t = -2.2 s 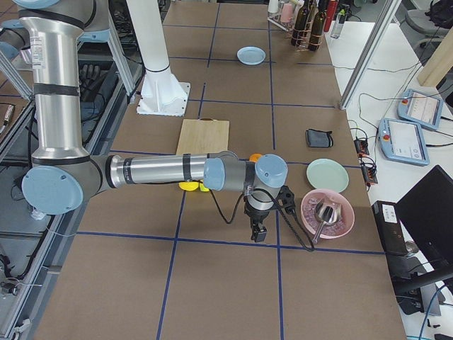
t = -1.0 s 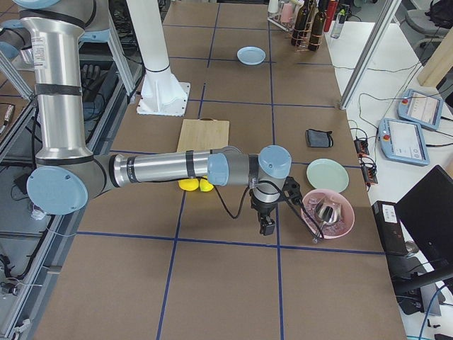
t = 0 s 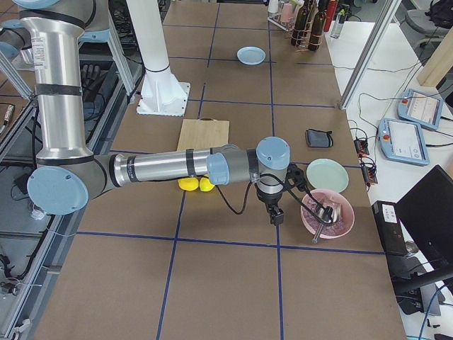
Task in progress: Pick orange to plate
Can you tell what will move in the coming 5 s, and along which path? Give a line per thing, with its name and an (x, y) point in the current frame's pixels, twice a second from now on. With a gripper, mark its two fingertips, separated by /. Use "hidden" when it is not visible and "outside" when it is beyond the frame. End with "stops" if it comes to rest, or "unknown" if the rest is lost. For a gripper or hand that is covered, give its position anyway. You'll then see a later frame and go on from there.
light blue plate: (251, 55) (251, 55) (251, 55) (251, 55) (253, 57) (256, 60) (260, 80) (261, 92) (259, 97) (257, 102) (257, 102)
right gripper: (278, 224)/(275, 222) (277, 225)/(274, 223) (277, 225)/(273, 223) (277, 225)/(273, 223) (277, 225)/(273, 223) (277, 225)/(273, 223) (277, 225)/(274, 223) (278, 225)/(274, 223) (278, 224)/(275, 222) (279, 221)/(276, 219) (282, 205)/(279, 202)
left gripper: outside (256, 38)/(256, 36) (253, 47)/(253, 44) (251, 49)/(250, 47) (253, 51)/(252, 49) (256, 53)/(256, 50) (258, 71)/(257, 69) (257, 81)/(256, 79) (255, 86)/(254, 83) (253, 89)/(253, 86) outside

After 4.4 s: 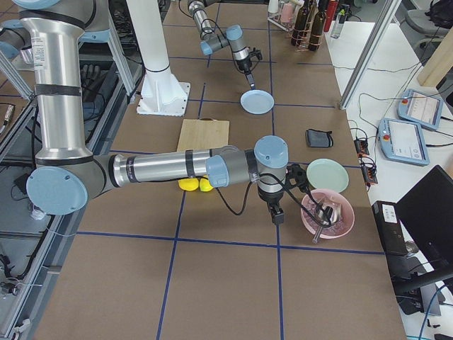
orange: hidden hidden hidden (257, 161) (257, 161) (257, 161) (257, 161) (257, 161) (258, 159) (260, 140) (262, 120)
right gripper: (279, 224)/(275, 222) (282, 208)/(278, 205) (285, 192)/(281, 189) (288, 176)/(284, 173) (279, 164)/(276, 160) (271, 160)/(269, 154) (265, 161)/(263, 154) (263, 162)/(261, 155) (261, 164)/(258, 155) (263, 146)/(260, 137) (263, 125)/(262, 117)

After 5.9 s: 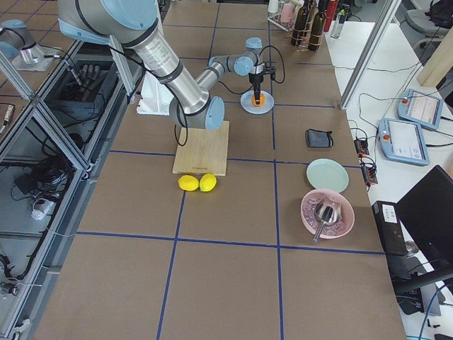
right gripper: (257, 103)/(257, 96) (264, 101)/(264, 95) (272, 98)/(271, 93) (280, 122)/(278, 118) (288, 170)/(285, 166) (296, 216)/(292, 212) (282, 227)/(278, 224) (267, 239)/(265, 235) (253, 250)/(251, 246) (249, 253)/(247, 249) (244, 257)/(243, 252)

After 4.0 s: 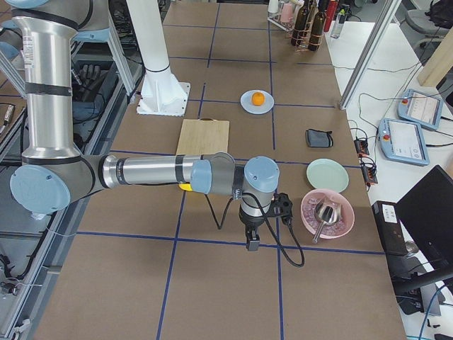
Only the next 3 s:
right gripper: (253, 250)/(251, 246) (249, 253)/(247, 249) (244, 256)/(244, 252) (242, 256)/(242, 251) stops

